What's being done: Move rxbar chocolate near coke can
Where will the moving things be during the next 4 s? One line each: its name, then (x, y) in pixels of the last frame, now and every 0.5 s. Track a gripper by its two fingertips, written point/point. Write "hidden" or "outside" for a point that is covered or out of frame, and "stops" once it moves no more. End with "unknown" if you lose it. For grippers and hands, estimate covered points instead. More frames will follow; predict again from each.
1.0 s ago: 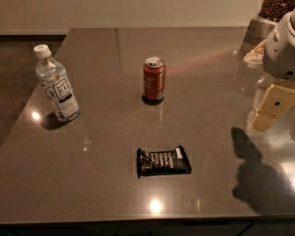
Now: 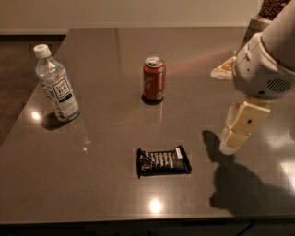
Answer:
black RXBAR chocolate bar: (164, 162) (164, 162) (164, 162) (164, 162) (164, 162) (165, 164) (171, 147) (179, 120) (186, 103)
robot gripper: (212, 75)/(225, 151) (182, 98)/(199, 176) (165, 114)/(185, 192) (157, 129)/(176, 198) (151, 145)/(162, 191) (151, 151)/(158, 181) (158, 136)/(162, 158) (170, 111)/(171, 129) (178, 95)/(177, 110)

